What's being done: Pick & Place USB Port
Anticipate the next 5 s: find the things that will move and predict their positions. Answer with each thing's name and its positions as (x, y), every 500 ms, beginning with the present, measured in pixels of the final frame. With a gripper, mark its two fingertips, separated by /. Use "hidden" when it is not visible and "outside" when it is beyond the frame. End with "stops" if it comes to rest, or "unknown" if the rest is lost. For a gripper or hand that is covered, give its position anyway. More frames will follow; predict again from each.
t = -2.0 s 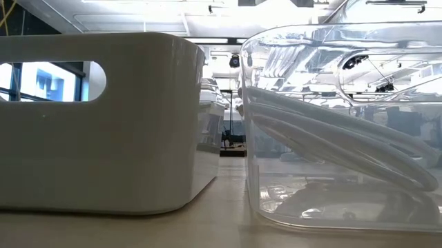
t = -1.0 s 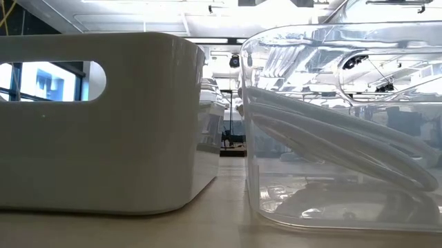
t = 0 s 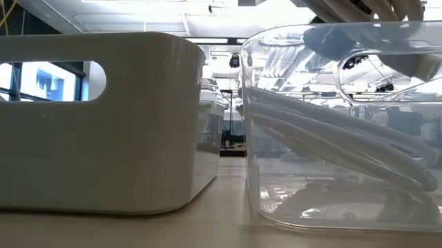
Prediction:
clear plastic bin: (352, 127) (367, 129) stops
coiled white cable: (342, 136) (352, 135) stops
coiled beige cable: (373, 21) (357, 52) (340, 73) (333, 80) stops
robot's right gripper: (342, 11)/(339, 17) (357, 57)/(354, 61) (343, 66)/(331, 86) outside/(288, 16) outside outside outside outside outside outside outside

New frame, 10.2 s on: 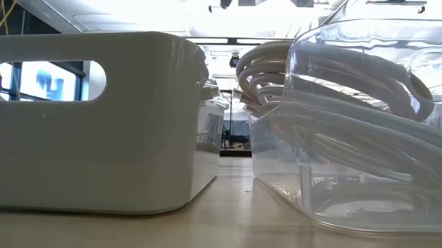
coiled blue cable: (226, 1) (249, 2) (287, 6) (313, 7) (331, 12) (350, 19) (363, 26) (349, 34) (334, 42) stops
robot's right gripper: outside outside outside outside outside outside outside outside (354, 15)/(343, 35) outside/(315, 23) outside

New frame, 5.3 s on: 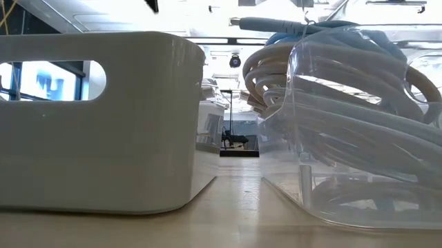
bundled black cable: hidden hidden hidden hidden hidden hidden hidden hidden hidden (101, 1) (87, 2)
robot's left gripper: outside (139, 58)/(132, 55) (158, 92)/(151, 90) (152, 116)/(146, 113) (152, 133)/(146, 131) (156, 142)/(151, 140) (145, 149)/(144, 149) (139, 104)/(138, 104) (141, 24)/(141, 22) outside outside

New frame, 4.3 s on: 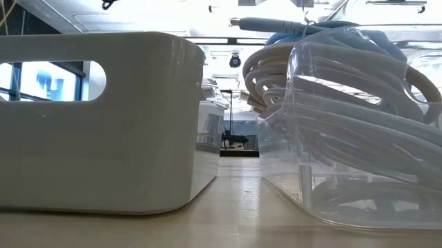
bundled black cable: (108, 1) (90, 1) (88, 4) (126, 17) (121, 33) hidden hidden hidden hidden (415, 6) (413, 12)
robot's left gripper: outside outside outside (155, 5)/outside (158, 48)/(157, 36) (201, 64)/(196, 55) (211, 75)/(210, 75) (187, 26)/(187, 26) outside outside outside

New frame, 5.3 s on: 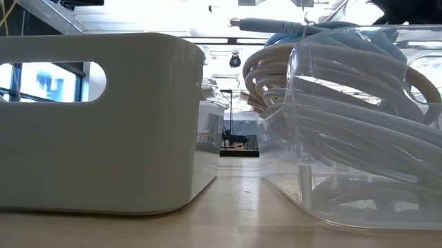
bundled black cable: (411, 19) (415, 32) (423, 40) stops
robot's left gripper: outside outside outside outside outside outside outside (101, 6)/(101, 6) (116, 37)/(116, 37) (119, 62)/(119, 62) (120, 58)/(120, 58)
robot's right gripper: outside (359, 14)/(359, 14) (345, 62)/(345, 62) (346, 66)/(345, 66) stops

